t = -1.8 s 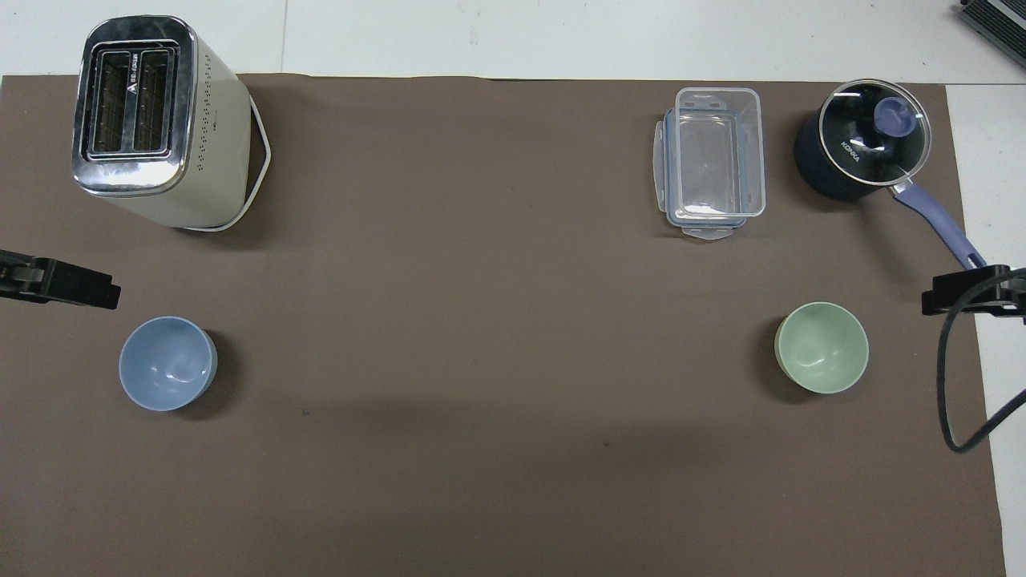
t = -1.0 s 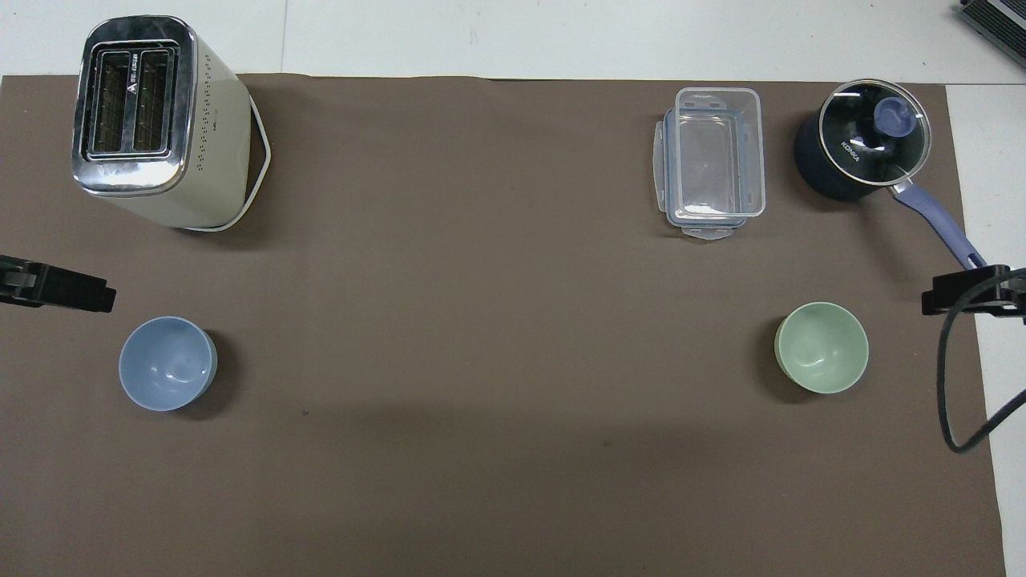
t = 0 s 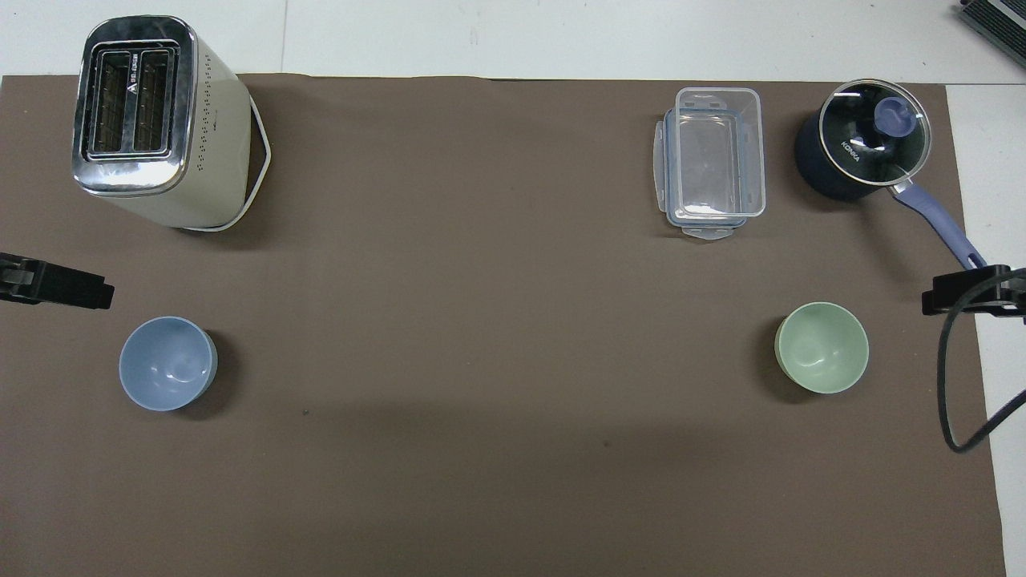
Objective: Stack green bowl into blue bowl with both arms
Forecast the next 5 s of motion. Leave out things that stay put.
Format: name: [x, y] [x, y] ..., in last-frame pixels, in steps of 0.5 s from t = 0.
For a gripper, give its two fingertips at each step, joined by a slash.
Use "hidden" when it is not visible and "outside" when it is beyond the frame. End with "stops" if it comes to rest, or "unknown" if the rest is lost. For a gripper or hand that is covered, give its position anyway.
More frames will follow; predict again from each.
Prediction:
robot's left gripper: [99, 294]/[5, 282] [88, 292]/outside [88, 291]/outside [88, 291]/outside [88, 291]/outside [88, 291]/outside [89, 292]/outside [88, 293]/[14, 283] [96, 327]/[44, 311] [114, 352]/[74, 335] [135, 350]/[97, 335]

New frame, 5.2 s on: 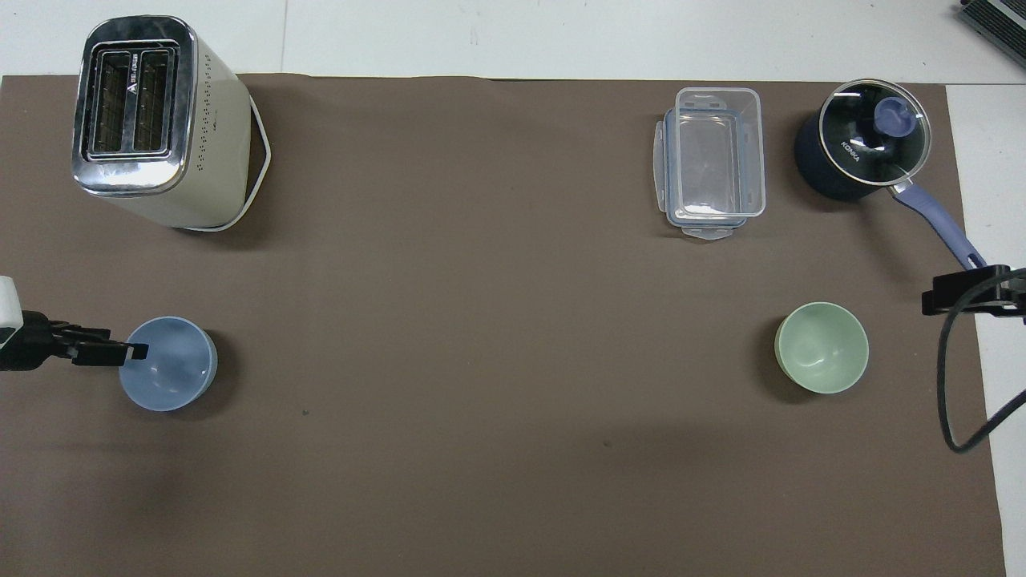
blue bowl: [167, 364] [166, 363] [163, 354] [160, 343] [211, 340] [393, 341] [449, 357] [485, 361] stops
robot's left gripper: [140, 349]/[103, 335] [134, 344]/[125, 340] [126, 339]/[124, 339] [134, 321]/[132, 320] [237, 322]/[235, 322] [355, 333]/[352, 332] [439, 358]/[436, 358] [449, 355]/[446, 355] [464, 350]/[425, 349] [371, 304]/[307, 295] [210, 267]/[127, 251]

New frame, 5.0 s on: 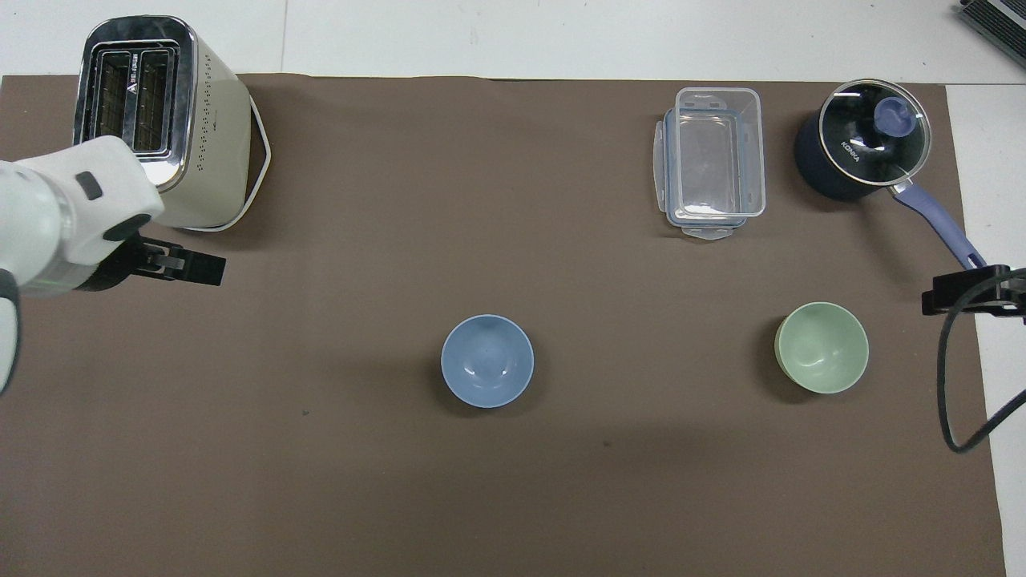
green bowl: [822, 348] [822, 348] [822, 348] [822, 348] [822, 348] [822, 348] [820, 348] [819, 346] [815, 333] [761, 308] [610, 321]
robot's left gripper: [210, 267]/[127, 251] [118, 264]/[23, 246] [113, 263]/[19, 246] [107, 269]/[12, 255] stops
robot's right gripper: [1024, 312]/[931, 303] [1010, 288]/[917, 285] [943, 287]/[872, 296] [899, 317]/[842, 328] [891, 334]/[836, 347] [885, 338]/[841, 347] [868, 341]/[838, 347] [854, 341]/[851, 341] [844, 314]/[841, 315] [747, 293]/[744, 294] [609, 329]/[606, 329]

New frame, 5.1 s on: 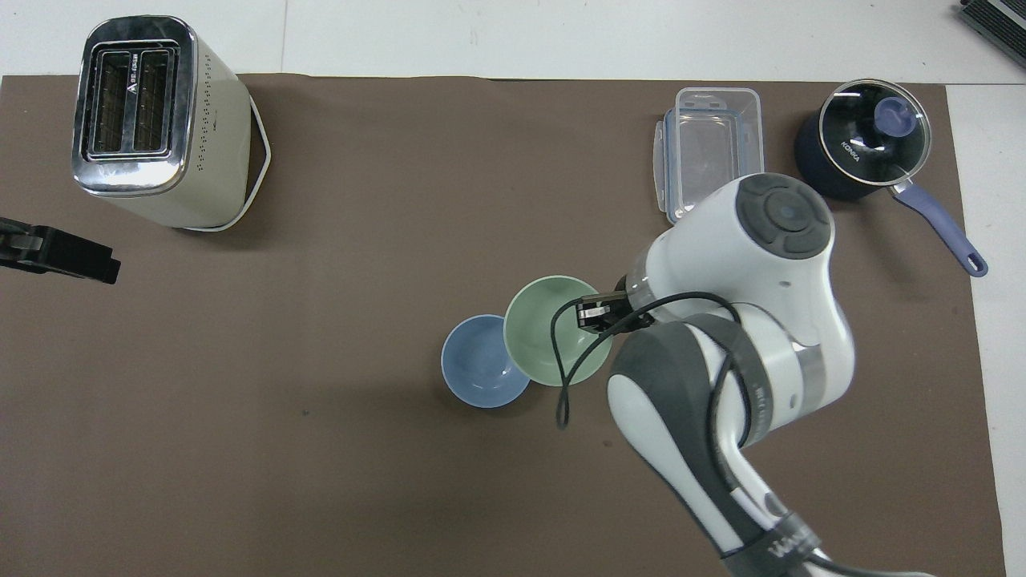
green bowl: [558, 330] [475, 354] [478, 351] [482, 349] [483, 350] [484, 352] [484, 353] [485, 357] stops
robot's right gripper: [571, 340]/[567, 340] [519, 356]/[516, 356] [526, 349]/[523, 349] [526, 348]/[522, 348] [528, 351]/[525, 351] [527, 353]/[524, 353] [528, 353]/[525, 353] [528, 359]/[525, 359] [544, 358]/[511, 359] [602, 315]/[538, 313] [730, 257]/[661, 245]

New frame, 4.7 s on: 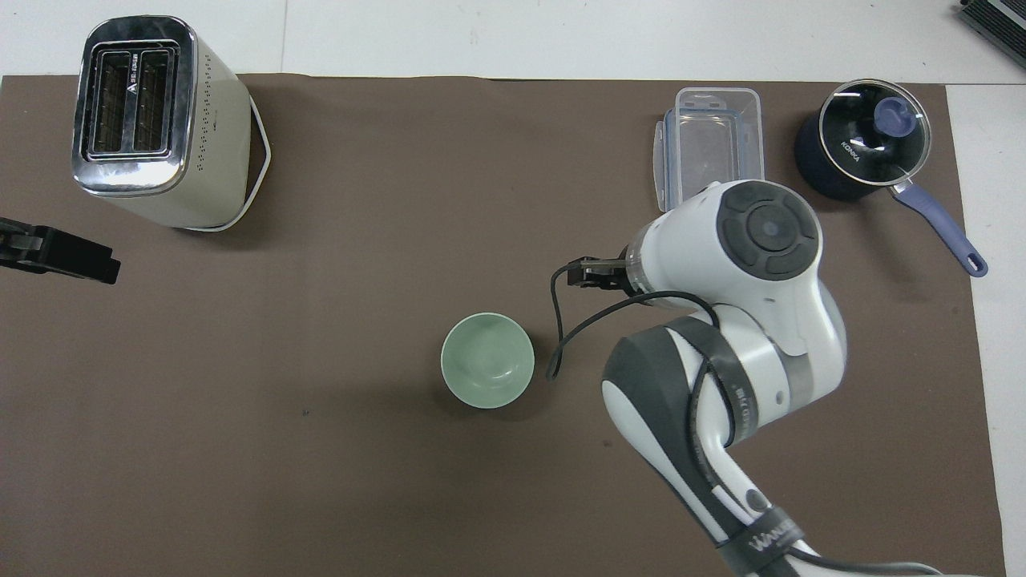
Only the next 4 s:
robot's right gripper: [661, 278]/[595, 273] [796, 253]/[722, 236] [951, 275]/[864, 255] outside/[944, 273] outside/[947, 289] outside/[945, 290] outside/[944, 291] outside/[944, 299] outside/[943, 303]

